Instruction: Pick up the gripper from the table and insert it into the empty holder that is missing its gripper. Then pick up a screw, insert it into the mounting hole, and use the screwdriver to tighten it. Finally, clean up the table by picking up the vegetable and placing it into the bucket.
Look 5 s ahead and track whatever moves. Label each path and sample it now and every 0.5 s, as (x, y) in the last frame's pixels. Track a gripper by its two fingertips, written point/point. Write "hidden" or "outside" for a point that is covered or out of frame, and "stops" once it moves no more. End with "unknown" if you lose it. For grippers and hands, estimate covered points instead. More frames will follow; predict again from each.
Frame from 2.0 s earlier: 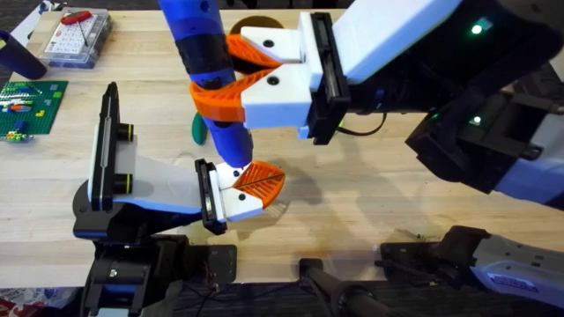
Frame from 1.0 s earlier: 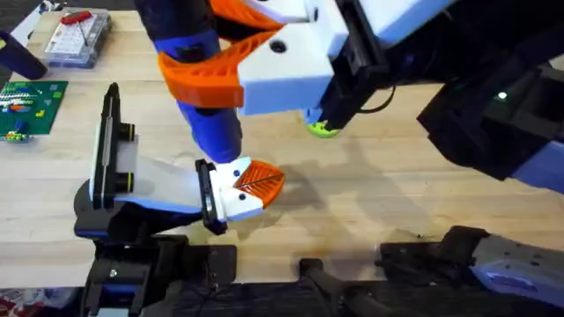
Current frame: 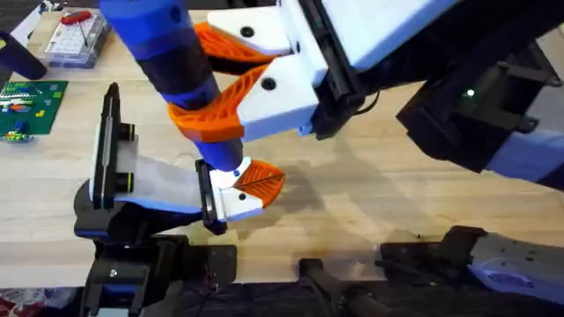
blue electric screwdriver: (178, 70) (183, 78) (192, 90) (189, 85) (188, 85) (188, 86) (189, 86) (194, 87) (197, 89) (195, 91) (203, 85)
right gripper: (168, 107)/(173, 44) (176, 114)/(181, 53) (184, 122)/(188, 65) (181, 114)/(184, 61) (178, 113)/(183, 62) (178, 113)/(183, 63) (179, 113)/(183, 63) (184, 114)/(188, 64) (187, 114)/(191, 66) (185, 116)/(189, 68) (192, 105)/(195, 61)

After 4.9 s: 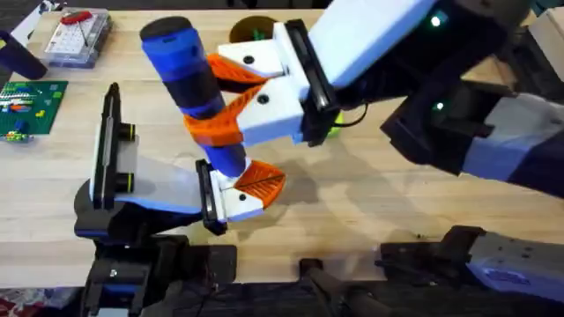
blue electric screwdriver: (194, 92) (242, 57) (298, 44) (366, 65) (390, 79) (386, 88) (382, 98) stops
left gripper: (284, 173)/(285, 176) (284, 173)/(285, 176) (284, 173)/(285, 175) (284, 173)/(285, 175) (284, 173)/(285, 175) (284, 173)/(285, 175) (284, 173)/(285, 175) (275, 151)/(293, 203) (254, 129)/(281, 167) (205, 89)/(244, 100) (204, 86)/(211, 99)
right gripper: (184, 118)/(188, 70) (222, 55)/(226, 27) (272, 31)/(279, 12) (342, 64)/(355, 38) (368, 84)/(383, 57) (364, 94)/(377, 72) (360, 105)/(371, 86) (357, 120)/(377, 78) (371, 94)/(388, 60) (406, 41)/(403, 30) (426, 69)/(425, 56)

